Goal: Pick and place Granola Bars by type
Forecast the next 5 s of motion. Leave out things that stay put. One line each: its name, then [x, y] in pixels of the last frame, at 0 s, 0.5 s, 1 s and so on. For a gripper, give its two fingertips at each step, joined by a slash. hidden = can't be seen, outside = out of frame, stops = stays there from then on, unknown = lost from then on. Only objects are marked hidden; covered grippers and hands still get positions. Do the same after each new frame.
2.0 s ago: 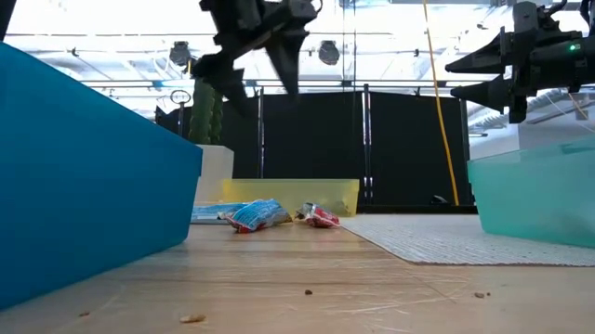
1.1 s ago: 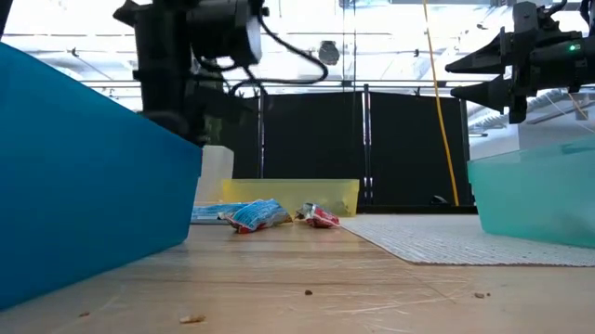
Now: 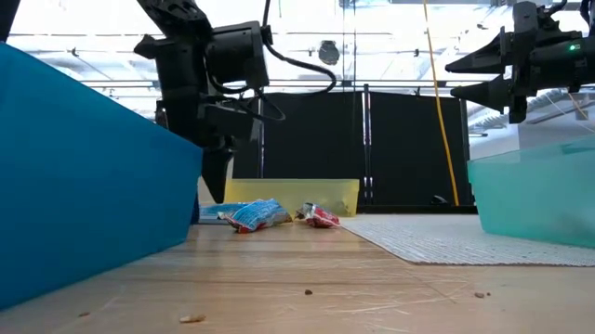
blue and orange granola bar: [216, 212] [216, 212] [216, 212] [220, 194] [237, 104] [267, 14] hidden hidden hidden hidden hidden
left gripper: [194, 224]/[220, 204] [194, 225]/[214, 208] [194, 225]/[207, 212] [198, 206]/[203, 199] [229, 111]/[233, 105] [267, 19]/[268, 7] outside outside outside outside outside
right gripper: [445, 68]/[450, 92] [445, 68]/[450, 92] [445, 68]/[450, 92] [445, 68]/[450, 92] [445, 68]/[450, 92] [445, 68]/[450, 92] [457, 27]/[451, 59] outside outside outside outside

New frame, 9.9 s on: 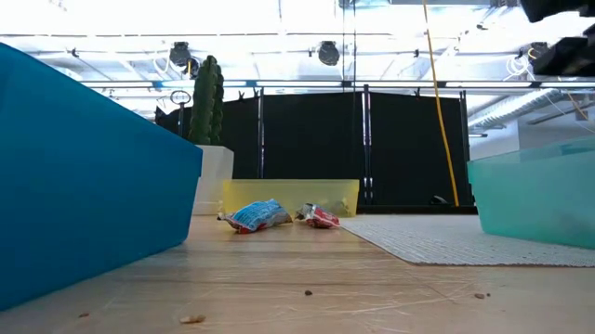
right gripper: outside outside outside outside outside outside outside [507, 0]/[473, 24] [524, 0]/[487, 31] [552, 0]/[510, 43] [542, 21]/[504, 59]

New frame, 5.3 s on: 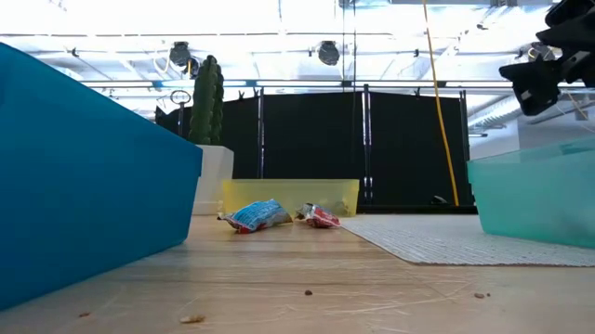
blue and red granola bar: [257, 216] [257, 216] [257, 216] [257, 216] [257, 216] [258, 216] [260, 216] [264, 217] [260, 208] [236, 133] [158, 46]
left gripper: outside outside [271, 23]/[293, 0] [256, 79]/[295, 54] [247, 129]/[295, 108] [249, 163]/[294, 152] [250, 196]/[293, 196] [258, 215]/[287, 220] [259, 204]/[274, 209] [233, 125]/[246, 129] [151, 34]/[172, 40]
right gripper: [535, 34]/[499, 71] [559, 10]/[513, 48] stops

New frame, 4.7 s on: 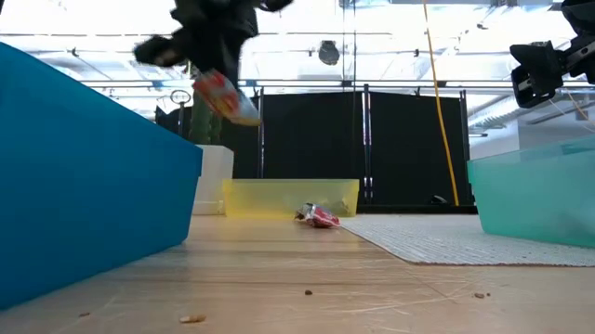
blue and red granola bar: [226, 97] [128, 35] [45, 35] hidden hidden hidden hidden hidden hidden hidden hidden
left gripper: [221, 89]/[234, 92] [119, 22]/[142, 29] [23, 19]/[51, 23] outside outside outside outside [45, 89]/[115, 100] [158, 113]/[224, 114] [253, 140]/[316, 131] [277, 177]/[337, 166]

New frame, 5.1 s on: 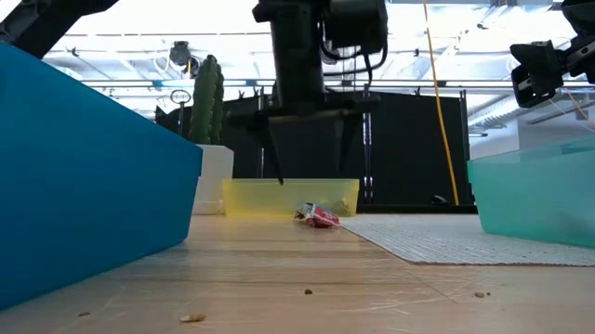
red granola bar: [318, 216] [318, 216] [318, 216] [314, 216] [312, 191] [309, 166] [307, 141] [258, 50] [211, 16] [117, 8] hidden
left gripper: [282, 185]/[341, 173] [278, 217]/[339, 209] [276, 225]/[337, 217] [276, 225]/[327, 219] [282, 194]/[321, 190] [288, 162]/[314, 161] [294, 131]/[308, 133] [239, 29]/[255, 32] outside outside outside

